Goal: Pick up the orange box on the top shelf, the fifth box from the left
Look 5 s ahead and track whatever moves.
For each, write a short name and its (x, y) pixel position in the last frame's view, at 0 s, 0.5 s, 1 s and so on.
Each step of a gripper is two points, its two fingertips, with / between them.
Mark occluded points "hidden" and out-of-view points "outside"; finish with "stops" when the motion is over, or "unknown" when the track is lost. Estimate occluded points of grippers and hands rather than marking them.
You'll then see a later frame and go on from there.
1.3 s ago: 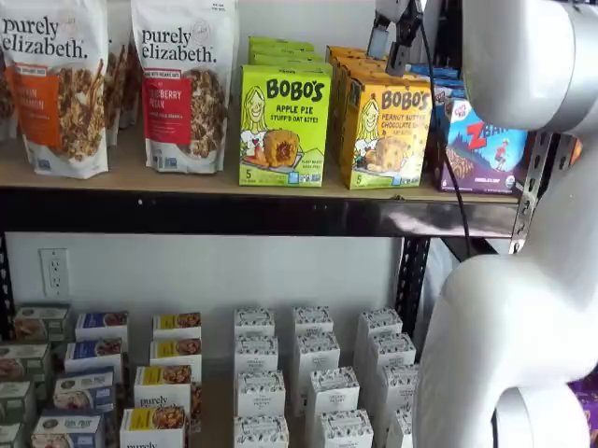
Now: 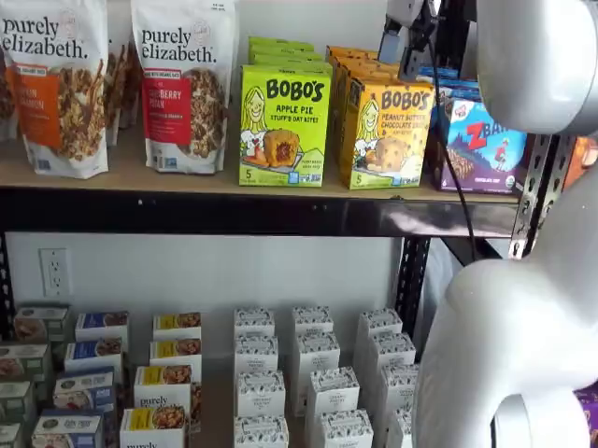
robot gripper: (387, 63)/(407, 80) (387, 66)/(407, 84) (386, 72)/(407, 89) (387, 81)/(407, 99) (388, 87)/(407, 105) (388, 91)/(407, 110) (388, 94)/(406, 112) (389, 96)/(406, 115) (390, 99)/(404, 115) (391, 101)/(402, 116) (392, 104)/(401, 117)

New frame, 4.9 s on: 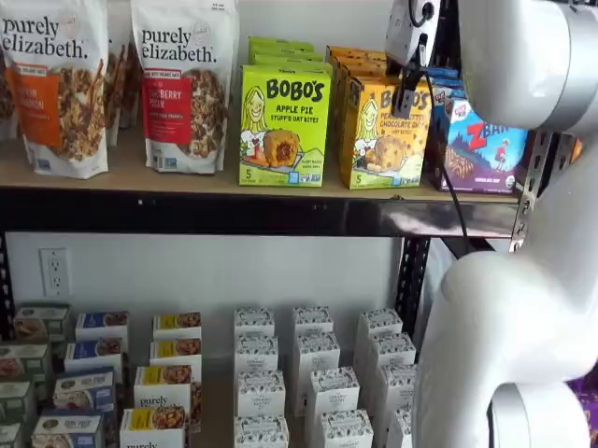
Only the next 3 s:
orange Bobo's peanut butter chocolate chip box: (385, 132) (385, 131) (386, 130) (391, 123) (397, 112) (405, 102) (411, 98)
robot gripper: (392, 104)/(401, 117) (392, 104)/(400, 117) (393, 102)/(400, 115) (397, 94)/(405, 107) (404, 83)/(412, 96) (413, 74)/(422, 87) (420, 71)/(430, 84)

